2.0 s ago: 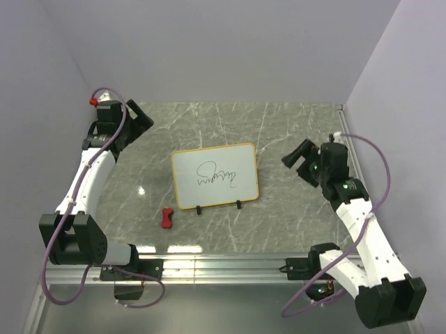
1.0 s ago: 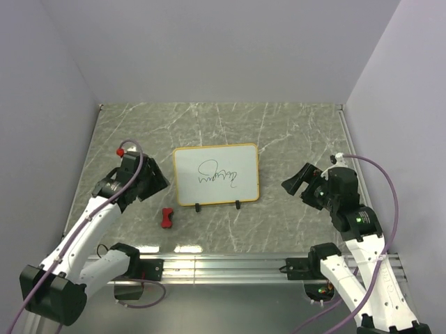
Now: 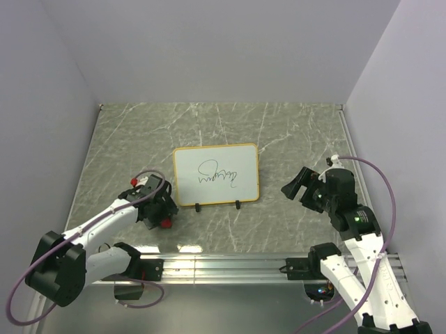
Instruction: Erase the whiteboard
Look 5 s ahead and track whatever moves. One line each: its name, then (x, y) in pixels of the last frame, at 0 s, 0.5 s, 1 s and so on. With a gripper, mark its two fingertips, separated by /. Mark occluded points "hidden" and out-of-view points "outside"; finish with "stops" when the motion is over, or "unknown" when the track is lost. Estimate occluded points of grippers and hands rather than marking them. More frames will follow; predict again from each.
yellow-framed whiteboard: (216, 175) (216, 175) (216, 175) (216, 175) (216, 175) (216, 174) (217, 174) (214, 173) (209, 168) (217, 163) (218, 164)
red bone-shaped eraser: (167, 218) (171, 216) (173, 209) (186, 186) (224, 179) (247, 178) (240, 185) (238, 182) (239, 179) (185, 179) (208, 173)
black wire easel stand: (217, 194) (217, 194) (217, 194) (217, 194) (217, 194) (217, 194) (217, 194) (214, 193) (205, 188) (208, 180) (209, 181)
robot's left gripper: (159, 223)/(175, 212) (166, 221)/(174, 216) (168, 221)/(175, 217) (177, 188)/(184, 184) (223, 181)/(229, 180) (246, 180)/(252, 179) (236, 185)/(242, 184) (233, 184)/(239, 184) (238, 179)/(243, 179) (182, 182)/(187, 180) (209, 172)/(215, 170)
robot's right gripper: (283, 189)/(301, 197) (281, 189)/(300, 197) (263, 173)/(278, 180) (255, 166)/(269, 173) (256, 169)/(261, 172) (258, 170)/(258, 170) (250, 166)/(260, 171) (246, 162)/(247, 163) (243, 165)/(243, 165) (245, 170)/(246, 170) (246, 173)/(247, 173)

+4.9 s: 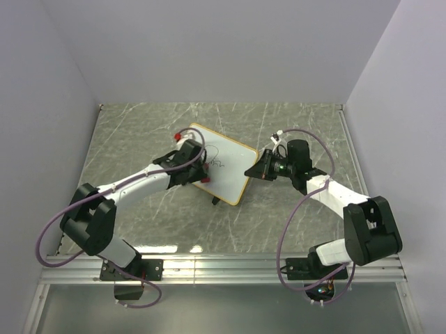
yellow-framed whiteboard: (218, 164) (219, 165) (218, 164) (225, 161) stops
red bone-shaped eraser: (205, 173) (228, 168) (201, 155) (222, 158) (231, 159) (228, 148) (205, 142) (225, 136) (227, 139) (214, 136) (186, 138)
black wire easel stand: (209, 181) (209, 181) (211, 180) (218, 176) (220, 175) (221, 173) stops
robot's left gripper: (201, 176)/(207, 174) (228, 171)/(233, 170) (188, 158)/(192, 155) (217, 160)/(222, 158) (235, 162)/(240, 161) (228, 151)/(233, 149) (199, 146)/(203, 144) (228, 140)/(232, 139) (223, 142)/(227, 141) (211, 137)/(216, 135) (182, 139)/(186, 137)
robot's right gripper: (246, 173)/(247, 173) (246, 175)/(247, 175) (246, 176)/(246, 176) (250, 177)/(250, 178) (251, 177)/(252, 178) (251, 176)/(251, 176) (248, 176)/(248, 176) (248, 178)/(249, 178) (248, 179)/(250, 179) (247, 180)/(258, 181) (250, 174)/(264, 175)

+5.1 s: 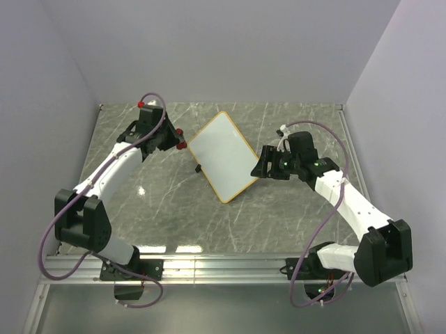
yellow-framed whiteboard: (224, 157) (224, 157) (227, 148) (240, 124) (243, 142) (244, 148) (247, 149) (243, 152) (238, 155) (238, 157) (243, 157)
red bone-shaped eraser: (180, 139) (167, 155) (166, 157) (168, 157) (170, 158) (171, 160) (171, 160) (169, 161) (167, 161) (168, 163) (170, 168)
black wire easel stand: (224, 172) (224, 172) (226, 171) (235, 169) (236, 169) stops
robot's left gripper: (177, 142)/(181, 140) (164, 158)/(168, 156) (162, 159)/(167, 157) (165, 160)/(170, 158) (167, 162)/(171, 159) (168, 163)/(172, 161) (168, 163)/(172, 161) stops
robot's right gripper: (252, 173)/(266, 175) (253, 167)/(263, 169) (248, 162)/(248, 162) (259, 126)/(259, 126) (265, 149)/(265, 149) (262, 157)/(262, 157) (266, 160)/(266, 160) (259, 164)/(259, 164) (254, 163)/(254, 163) (249, 161)/(260, 158) (256, 155)/(273, 153)

